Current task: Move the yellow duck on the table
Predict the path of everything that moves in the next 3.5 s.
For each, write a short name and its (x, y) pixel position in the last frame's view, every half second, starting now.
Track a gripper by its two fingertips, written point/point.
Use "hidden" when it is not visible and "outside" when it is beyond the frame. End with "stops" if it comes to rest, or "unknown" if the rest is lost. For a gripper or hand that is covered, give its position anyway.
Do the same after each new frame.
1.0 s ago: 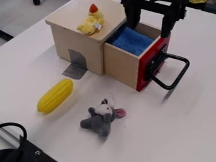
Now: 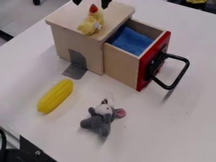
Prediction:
yellow plush duck: (91, 21) (91, 21) (87, 21) (134, 17) (181, 14) (212, 28) (215, 44) (211, 51)
black robot gripper: (77, 5)/(104, 9) (70, 19)/(95, 24) (73, 31)/(92, 36) (121, 28)/(135, 32) (170, 25)/(179, 27) (203, 37)/(210, 39) (204, 45)/(214, 49) (200, 35)/(215, 42)

